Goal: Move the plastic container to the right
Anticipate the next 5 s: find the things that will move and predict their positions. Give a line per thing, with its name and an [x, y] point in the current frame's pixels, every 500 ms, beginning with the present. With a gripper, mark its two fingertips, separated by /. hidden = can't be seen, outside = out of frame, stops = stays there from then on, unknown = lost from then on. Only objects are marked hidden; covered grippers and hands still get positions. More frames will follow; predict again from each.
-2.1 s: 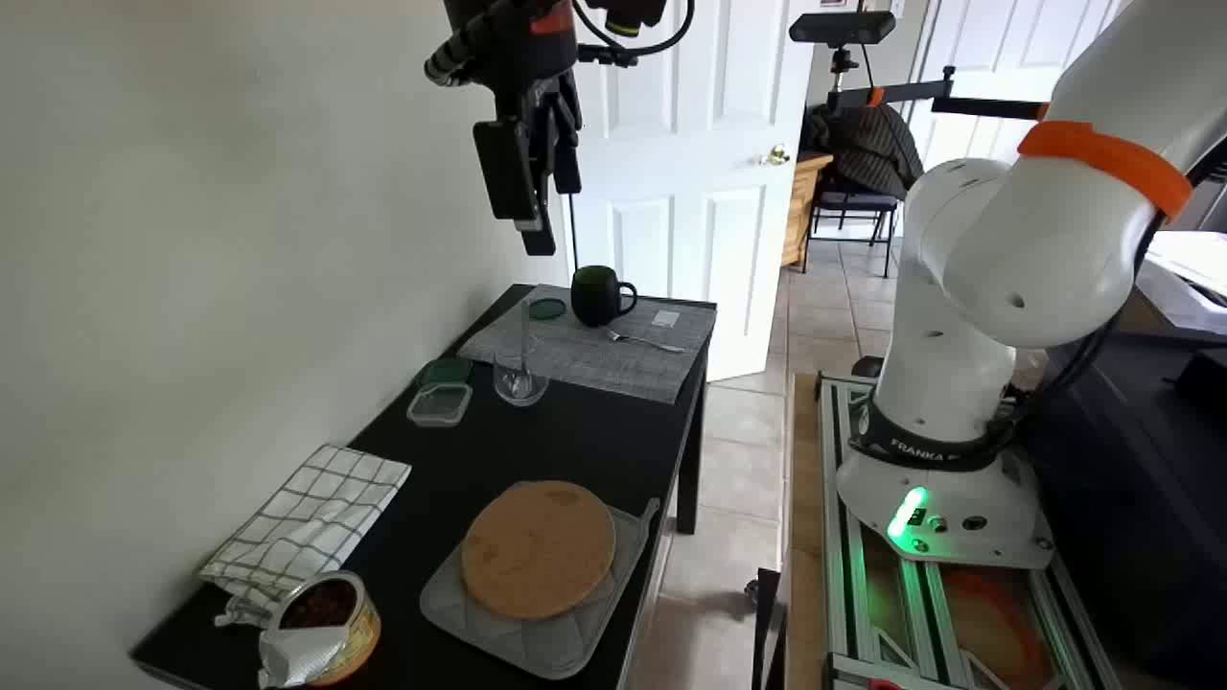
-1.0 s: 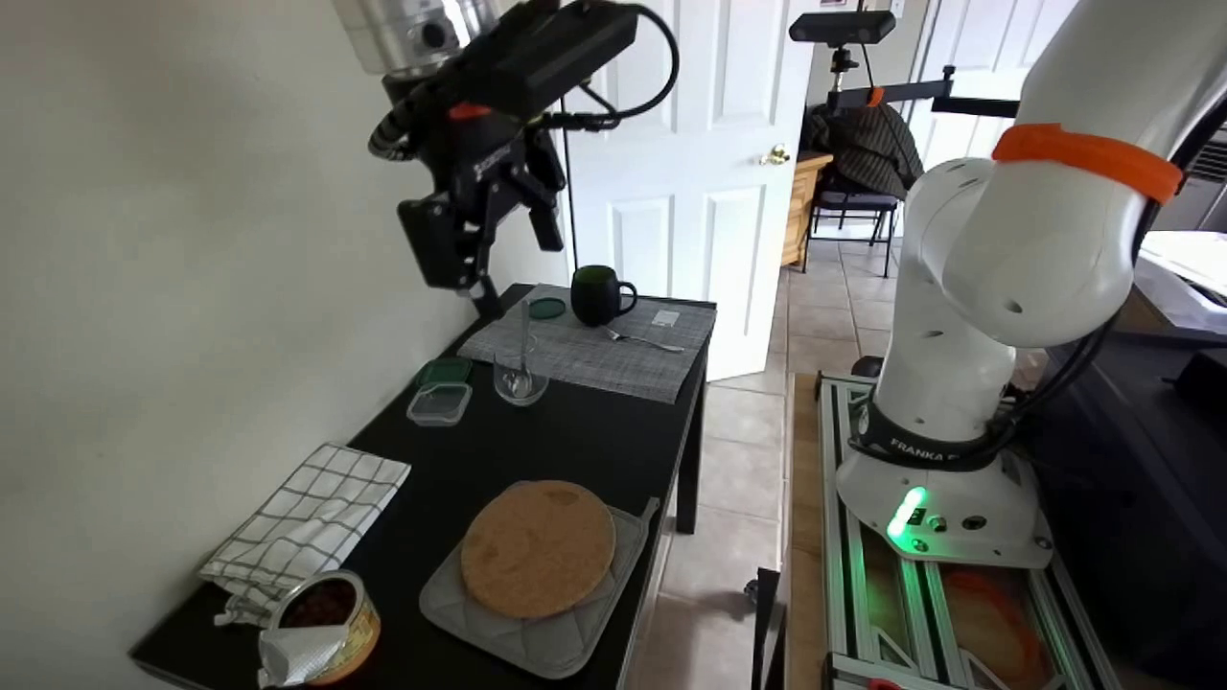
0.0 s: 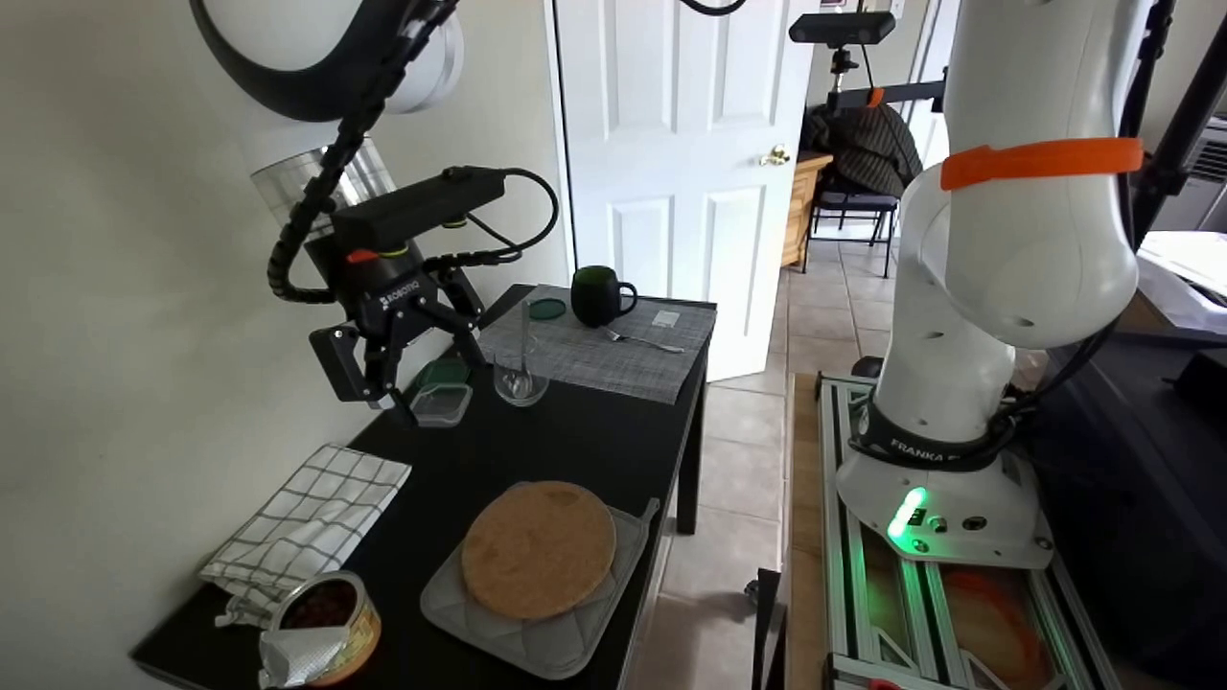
clear plastic container: [439, 404] [439, 404] [439, 404] [439, 404] [439, 404] [439, 404] [436, 404] [441, 404] [442, 402] [437, 392] [434, 340]
gripper: [476, 367]/[415, 422] [453, 369]/[389, 419] [441, 371]/[408, 411] [439, 370]/[411, 409] [413, 388]/[391, 430] [438, 398]/[423, 438] [438, 422]/[429, 445] [421, 401]/[408, 431] [429, 406]/[421, 424] [421, 413]/[419, 417] [416, 359]/[414, 362]

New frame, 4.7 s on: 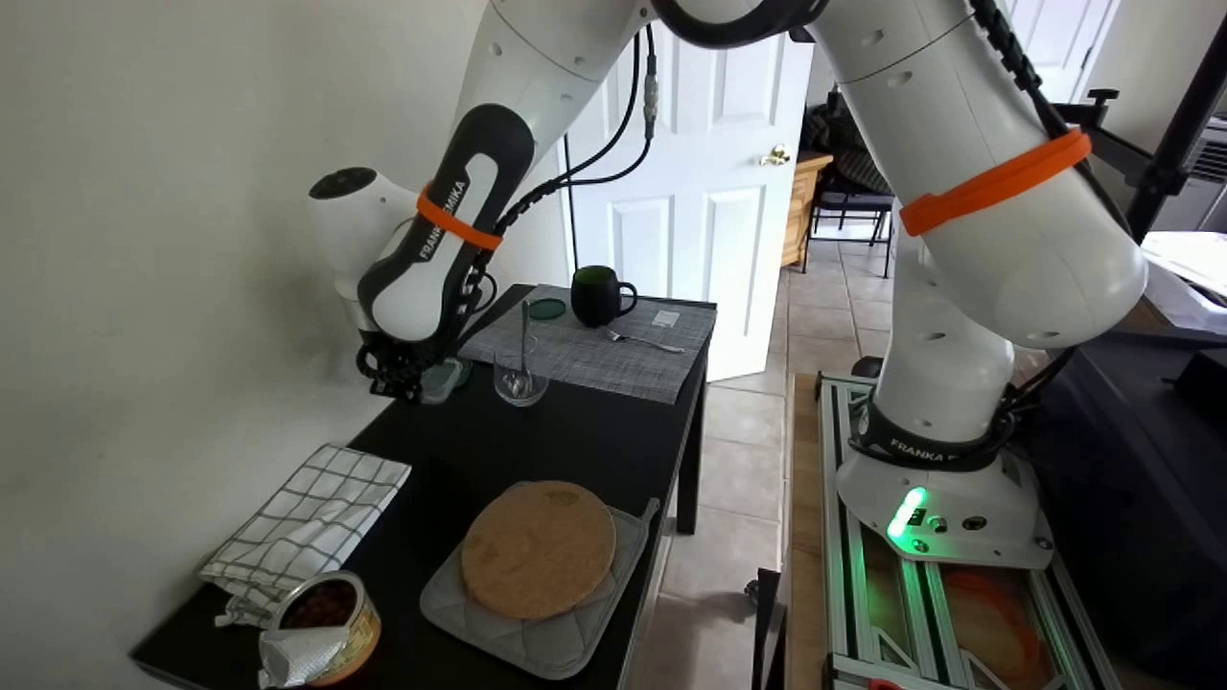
clear plastic container: [433, 380] [440, 306] [514, 237] [541, 235] [581, 231] [630, 233] [659, 279] [667, 317] [649, 340] [642, 360] [645, 359]
gripper: [417, 397]/[414, 400] [411, 314]/[408, 317] [486, 234]/[482, 236] [510, 238]/[506, 240] [557, 234]/[553, 236] [612, 227]/[608, 228] [629, 282]/[625, 283] [641, 328]/[637, 330] [608, 350]/[605, 352] [630, 378]/[628, 381] [622, 371]/[620, 374]

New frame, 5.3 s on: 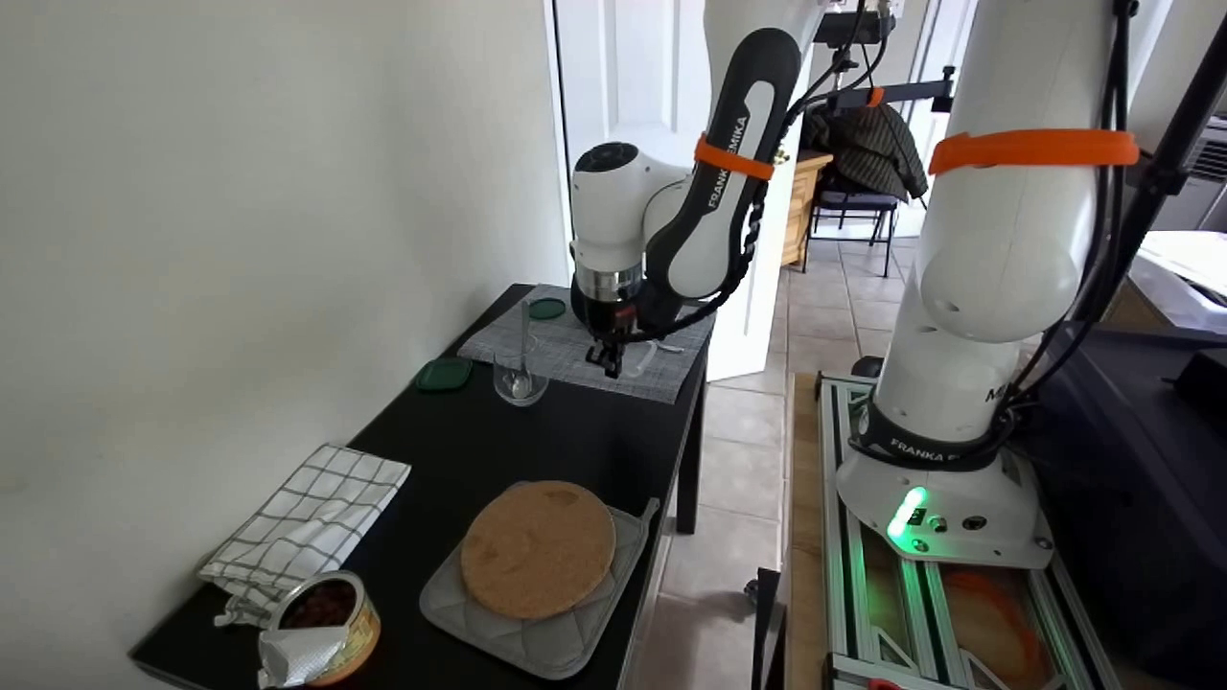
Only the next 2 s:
gripper: [613, 372]/[612, 375] [620, 371]/[619, 374] [616, 370]/[615, 374] [624, 351]/[608, 372] [614, 326]/[586, 357]

